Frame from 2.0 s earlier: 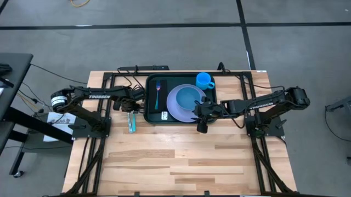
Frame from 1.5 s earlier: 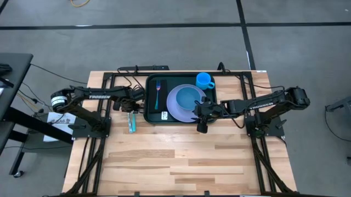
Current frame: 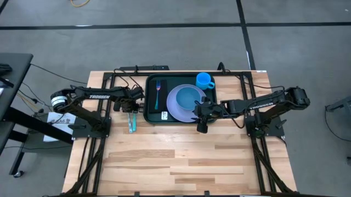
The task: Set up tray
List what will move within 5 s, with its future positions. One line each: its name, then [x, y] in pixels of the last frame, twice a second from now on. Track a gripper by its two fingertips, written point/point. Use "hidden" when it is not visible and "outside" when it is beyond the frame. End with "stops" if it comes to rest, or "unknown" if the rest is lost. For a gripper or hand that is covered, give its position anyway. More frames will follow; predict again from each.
spoon with teal handle: [134, 115] [133, 115] [135, 114] [141, 106] [147, 98] [152, 95] stops
robot's left gripper: [133, 112]/[136, 112] [135, 111]/[135, 111] [136, 111]/[137, 111] [142, 101]/[143, 101] [149, 94]/[149, 94] [153, 91]/[153, 91] [153, 88]/[153, 88] [154, 92]/[154, 92] stops

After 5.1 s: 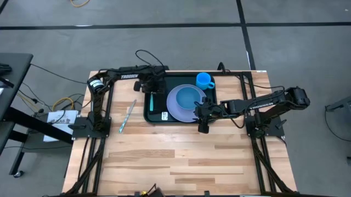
robot's left gripper: [150, 93]/[153, 94] [146, 86]/[149, 88] [145, 95]/[147, 97] [135, 106]/[137, 108] [129, 114]/[131, 116] [128, 114]/[131, 115] [125, 114]/[129, 117] [126, 113]/[130, 115] [126, 113]/[130, 115] [125, 109]/[129, 111] [126, 109]/[130, 111]

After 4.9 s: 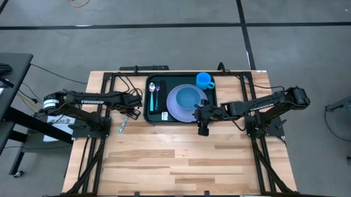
knife with light blue handle: [128, 116] [128, 116] [128, 116] [127, 116] [127, 117] [127, 117] [131, 114] [140, 104] [144, 97] [143, 90] [140, 87]
robot's left gripper: [126, 109]/[130, 111] [124, 108]/[130, 112] [124, 110]/[130, 114] [125, 113]/[130, 116] [125, 114]/[130, 117] [128, 115]/[129, 115] [131, 111]/[131, 111] [140, 99]/[140, 99] [140, 98]/[140, 98] [138, 96]/[138, 96] [134, 90]/[134, 90]

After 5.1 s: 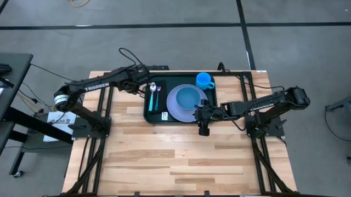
robot's left gripper: [133, 88]/[133, 88] [130, 85]/[133, 89] [136, 83]/[138, 88] [136, 84]/[138, 89] [137, 85]/[138, 90] [137, 86]/[138, 91] [138, 85]/[139, 91] [140, 85]/[141, 89] [138, 86]/[139, 91] [138, 90]/[139, 90] [136, 91]/[136, 92]

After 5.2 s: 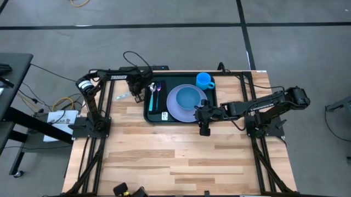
knife with light blue handle: [134, 92] [142, 94] [151, 96] [158, 97] [159, 95] [160, 95] [162, 95] stops
robot's left gripper: [135, 93]/[135, 93] [134, 97]/[134, 98] [148, 98]/[148, 98] [161, 95]/[161, 95] [161, 92]/[162, 92] [162, 88]/[163, 88] [163, 91]/[164, 91] stops
robot's right gripper: [193, 122]/[194, 116] [194, 122]/[194, 116] [194, 122]/[194, 116] [196, 123]/[196, 117] [200, 128]/[199, 122] stops

